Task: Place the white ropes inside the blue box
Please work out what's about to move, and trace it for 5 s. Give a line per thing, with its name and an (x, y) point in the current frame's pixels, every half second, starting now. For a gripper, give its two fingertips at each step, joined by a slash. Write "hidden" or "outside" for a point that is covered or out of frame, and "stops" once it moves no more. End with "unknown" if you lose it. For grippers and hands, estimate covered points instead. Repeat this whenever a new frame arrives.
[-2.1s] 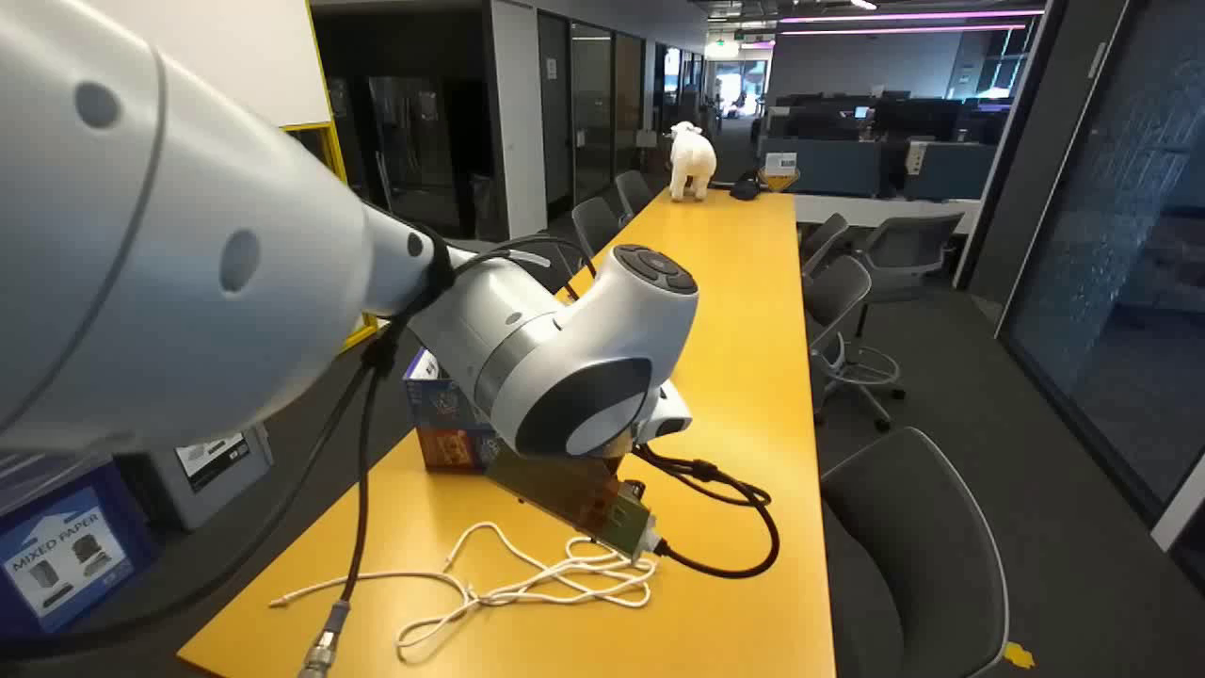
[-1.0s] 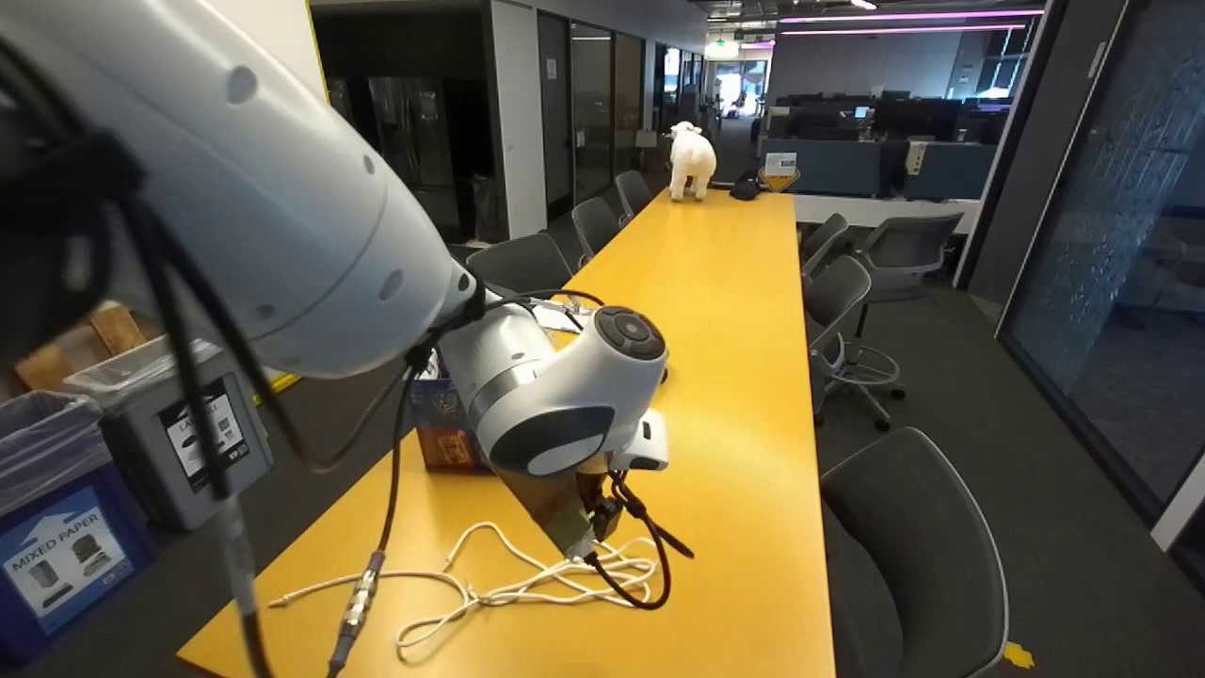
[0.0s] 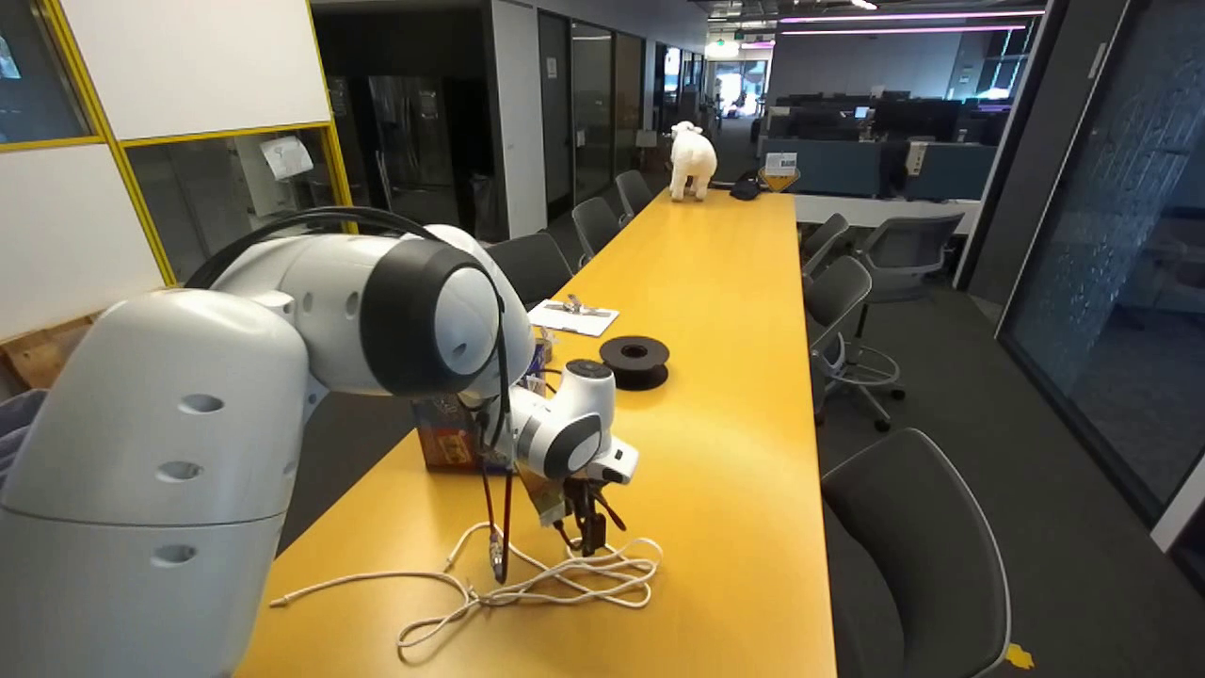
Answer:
gripper: (587, 553)/(566, 517) (578, 548)/(560, 512) (552, 573)/(538, 534) (545, 593)/(539, 549) (545, 600)/(540, 555) (548, 604)/(543, 560) (553, 606)/(546, 562) (559, 608)/(550, 564) (560, 609)/(550, 565) (565, 606)/(557, 573) (565, 587)/(563, 580)

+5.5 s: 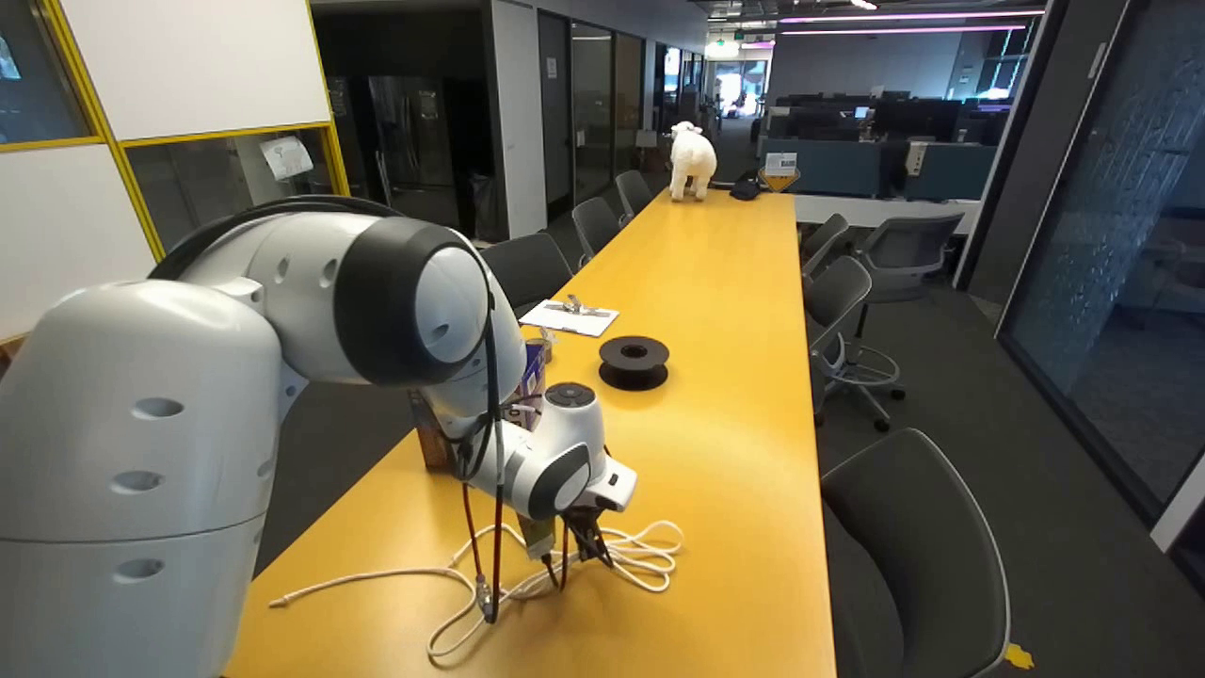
white rope: (537, 576) (543, 532) (548, 456) (534, 406) (521, 357) (507, 313) (483, 347) (487, 375) (497, 385) (497, 394) (487, 404)
gripper: (585, 558)/(583, 555) (594, 468)/(592, 466) (582, 368)/(580, 366) (562, 281)/(560, 278) (523, 226)/(521, 224) (493, 216)/(491, 215) (458, 264)/(456, 262) (468, 304)/(466, 302) (495, 319)/(493, 318) (489, 337)/(487, 336) (470, 345)/(467, 344)

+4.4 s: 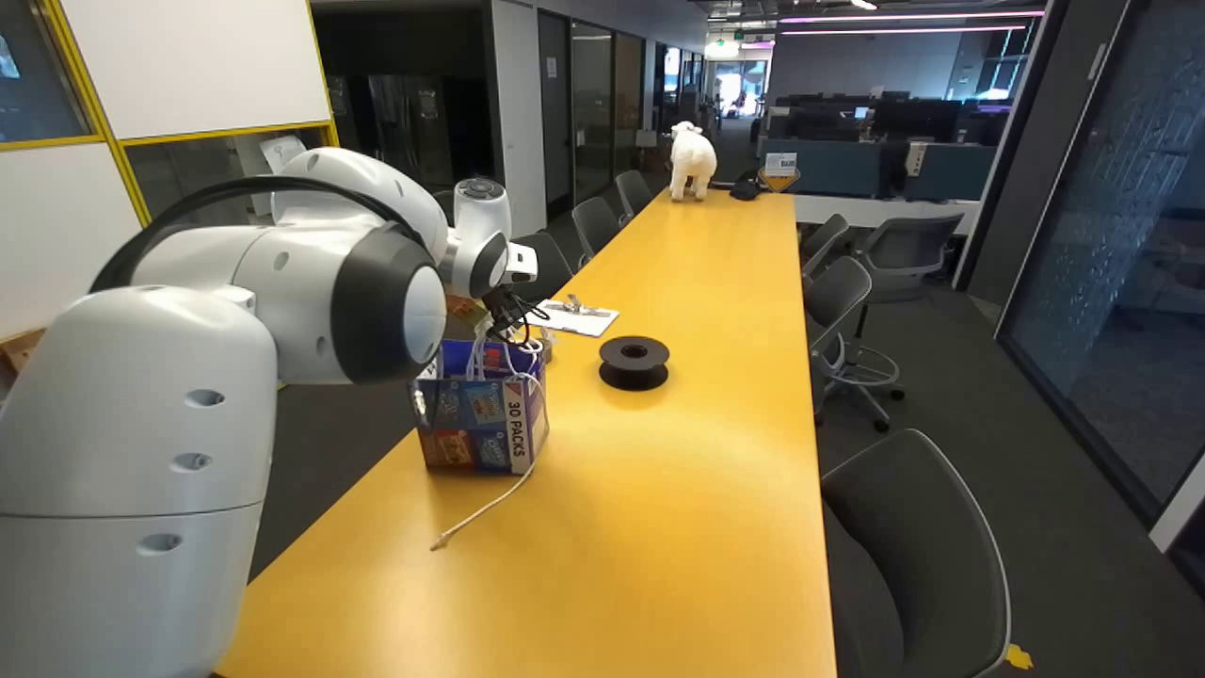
white rope: (499, 392) (488, 403) (486, 409) (486, 419) stops
gripper: (492, 334)/(490, 332) (473, 344)/(470, 343) (471, 351)/(463, 347) (514, 355)/(487, 342) (545, 372)/(512, 358) (529, 417)/(486, 408) (523, 478)/(477, 468) (525, 494)/(483, 482) stops

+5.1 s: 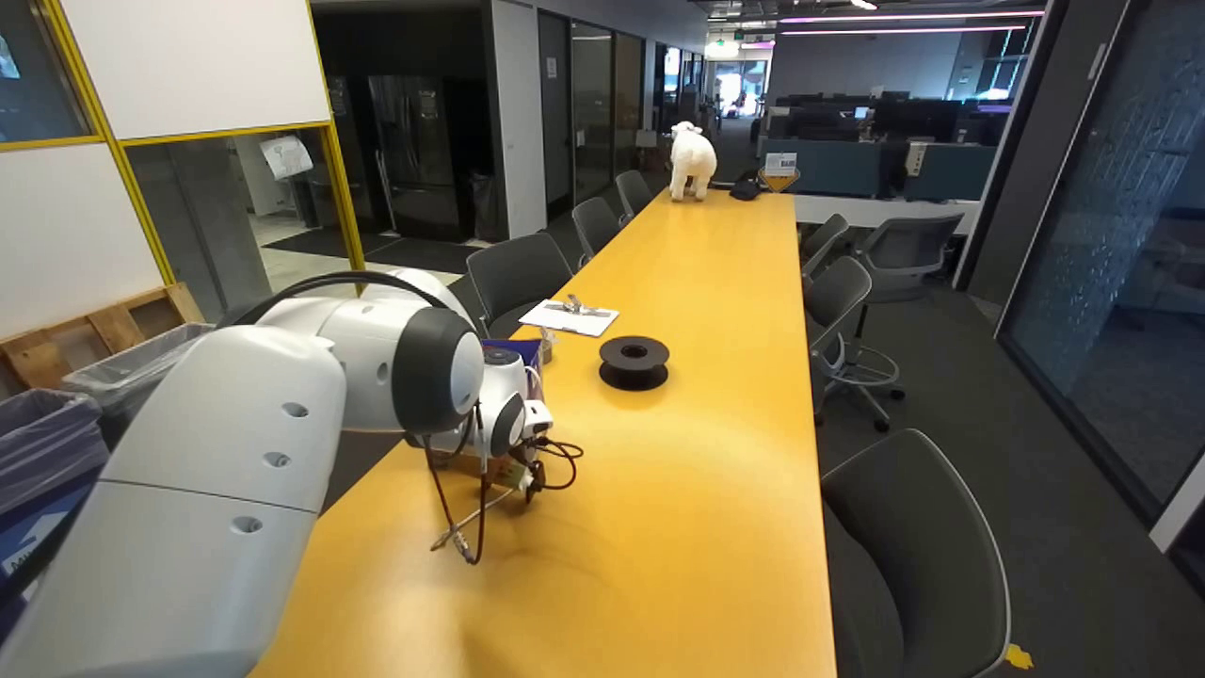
white rope: (486, 426) (486, 426) (486, 426) (486, 424) (489, 419) (495, 412) (499, 400) (496, 391) (489, 390) (482, 400) hidden
gripper: (528, 497)/(490, 486) (530, 497)/(491, 486) (525, 494)/(503, 489) (517, 490)/(514, 490) (531, 482)/(527, 481) (555, 422)/(551, 421) (569, 351)/(567, 350) (557, 281)/(555, 281) (518, 274)/(517, 273) (482, 315)/(480, 314) (490, 328)/(479, 325)

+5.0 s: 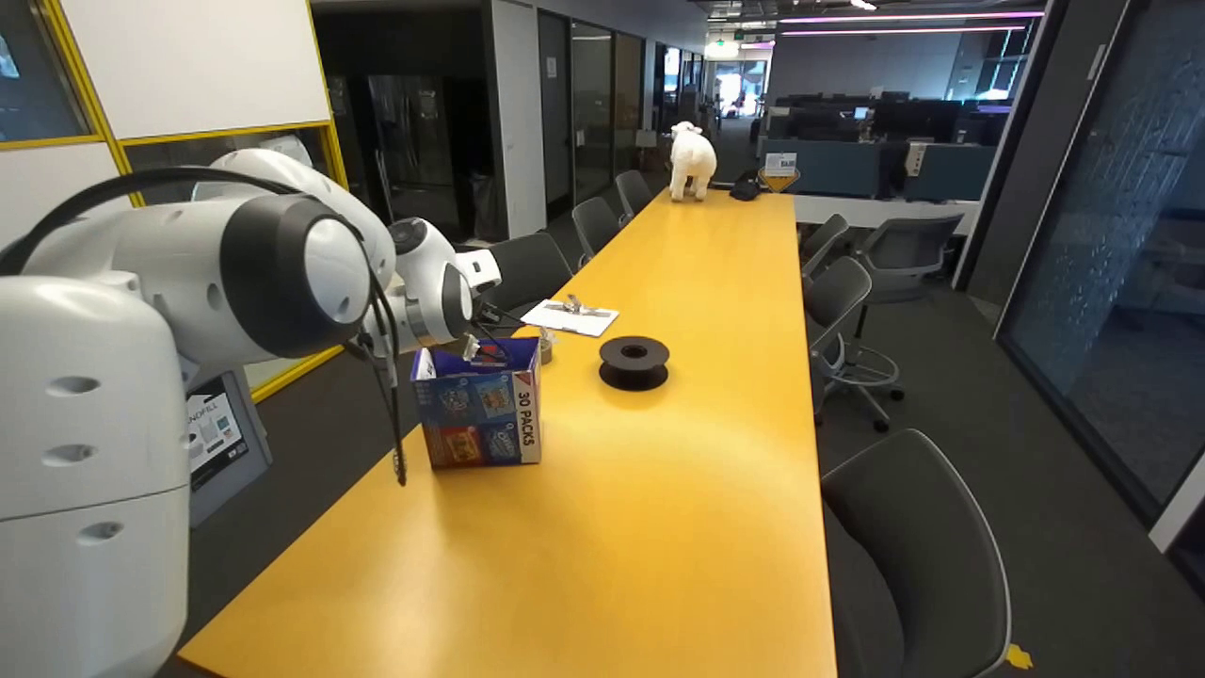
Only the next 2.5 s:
gripper: (490, 328)/(479, 325) (521, 357)/(489, 352) (541, 388)/(500, 388) (557, 415)/(511, 412) (567, 410)/(513, 401) (539, 406)/(484, 385)

